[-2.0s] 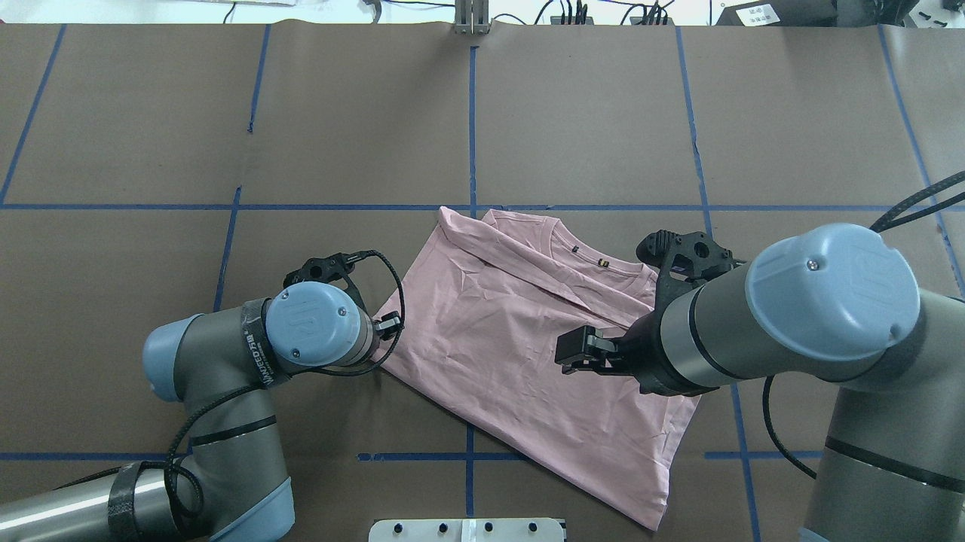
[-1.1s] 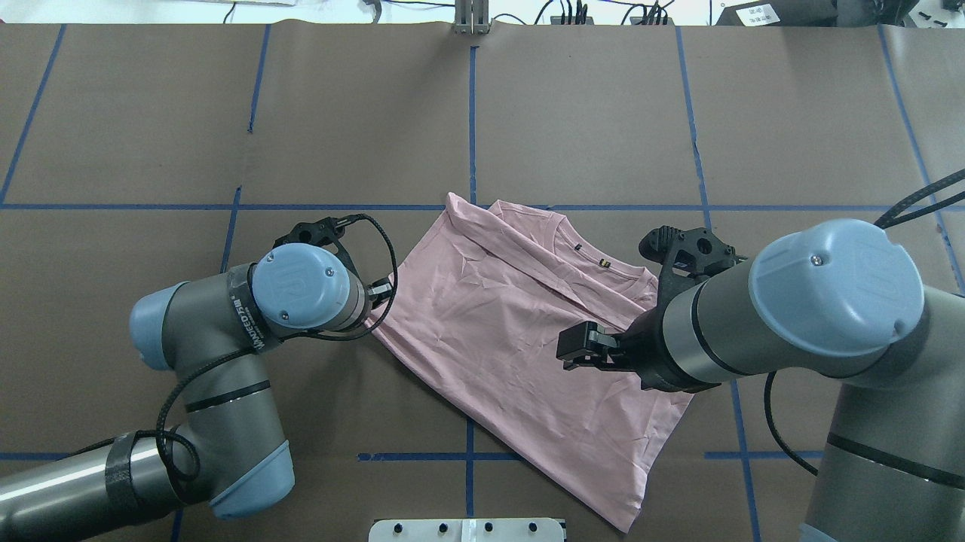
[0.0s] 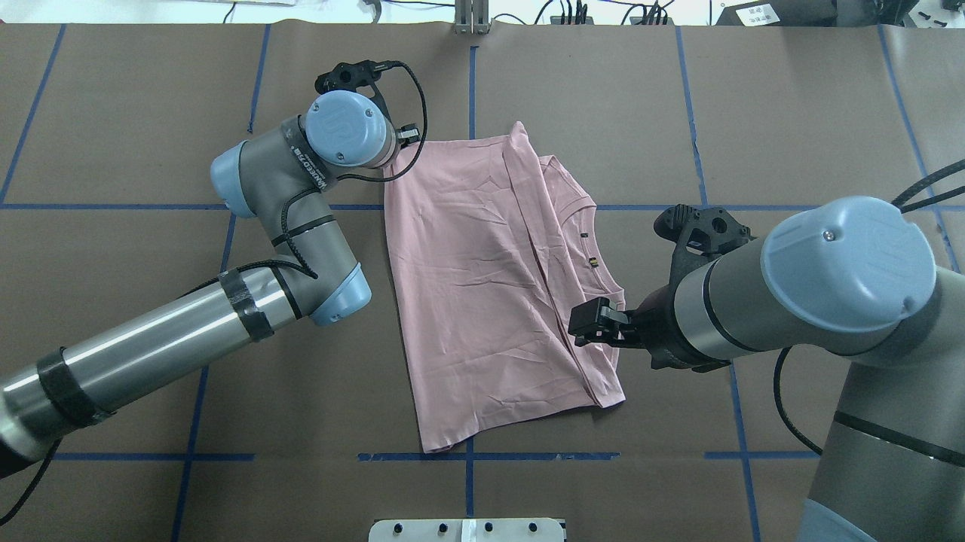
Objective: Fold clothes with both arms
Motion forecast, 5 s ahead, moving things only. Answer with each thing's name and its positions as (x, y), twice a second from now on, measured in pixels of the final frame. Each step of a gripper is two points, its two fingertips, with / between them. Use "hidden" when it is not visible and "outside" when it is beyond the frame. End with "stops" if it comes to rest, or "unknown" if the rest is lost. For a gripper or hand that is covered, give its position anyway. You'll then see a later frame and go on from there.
pink shirt: (495, 283) (483, 255) stops
robot's left gripper: (388, 148)/(389, 148) (410, 111)/(411, 111) (398, 102)/(423, 96) (363, 129)/(413, 114) (326, 226)/(379, 207) (343, 331)/(396, 307) (347, 380)/(399, 353) (354, 401)/(405, 374) (362, 399)/(401, 378) (384, 389)/(385, 388) (383, 383)/(384, 382)

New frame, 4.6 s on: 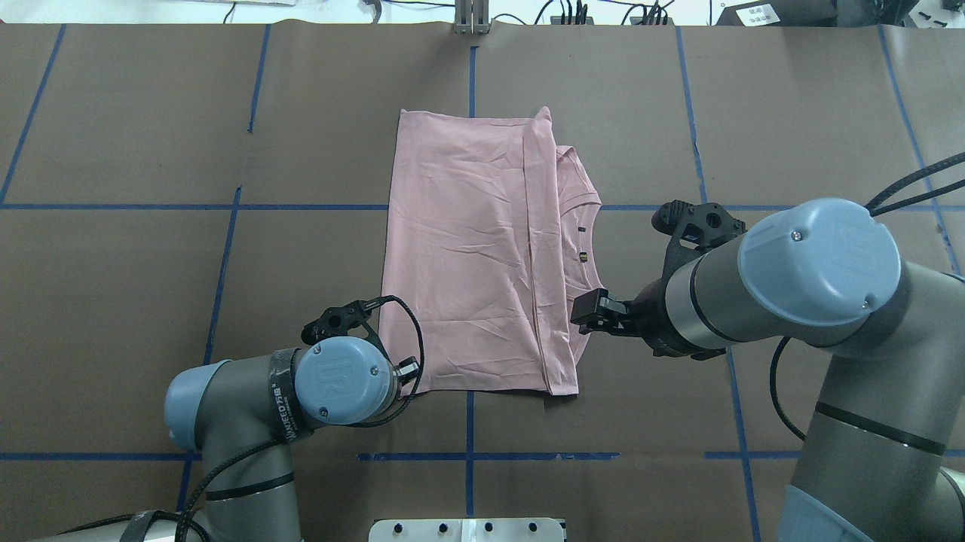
robot's right gripper: (584, 327)/(652, 347) (578, 329)/(644, 349) (540, 339)/(600, 366) (517, 336)/(567, 366) (522, 345)/(571, 375) (528, 352)/(578, 382) (532, 360)/(573, 386) (538, 366)/(563, 381) (536, 364)/(561, 379) (543, 370)/(547, 372) (540, 369)/(543, 370)

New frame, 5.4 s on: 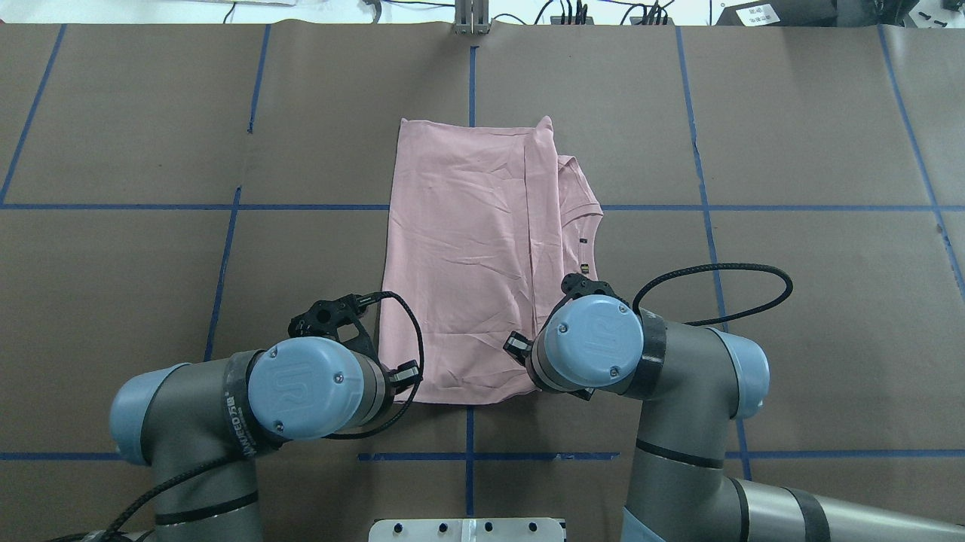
pink shirt: (484, 263) (472, 312) (471, 337) (473, 308) (478, 297) (480, 285) (479, 268) (477, 251) stops
robot's left gripper: (386, 390)/(387, 390) (379, 444)/(380, 443) (376, 467)/(377, 466) (386, 392)/(387, 392) (383, 343)/(384, 342) (382, 310)/(383, 309) (374, 225)/(375, 225) (350, 176)/(370, 166) (320, 161)/(372, 139) (212, 104)/(270, 92) outside/(47, 70)
robot's right gripper: (537, 371)/(540, 373) (532, 415)/(535, 417) (534, 439)/(537, 441) (530, 378)/(533, 380) (535, 343)/(538, 345) (534, 314)/(538, 316) (519, 226)/(522, 228) (504, 151)/(522, 164) (526, 100)/(570, 129) (658, 74)/(708, 94) (849, 108)/(902, 110)

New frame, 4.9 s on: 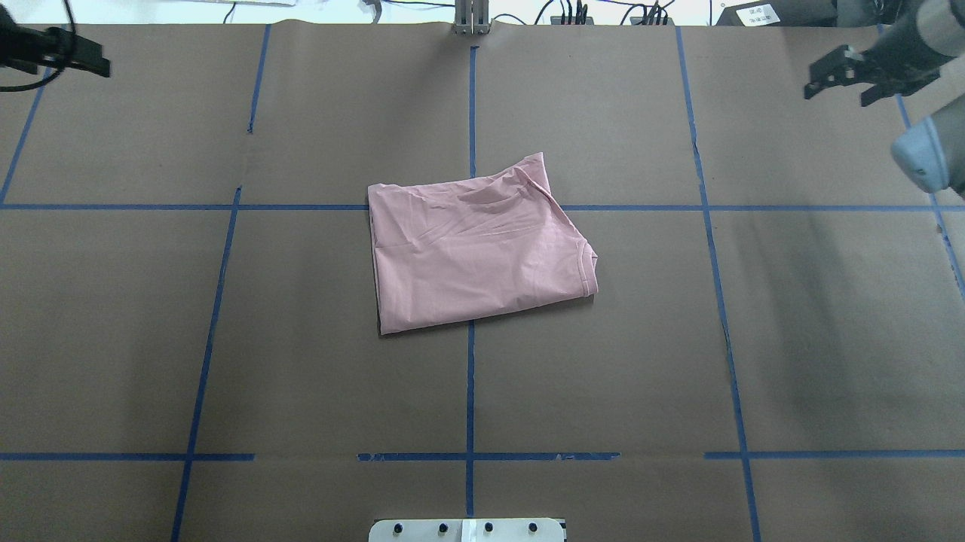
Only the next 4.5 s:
robot's left gripper: (29, 65)/(96, 70) outside outside outside outside outside outside outside stops
robot's right gripper: (812, 96)/(865, 102) (962, 146)/outside outside outside outside stops

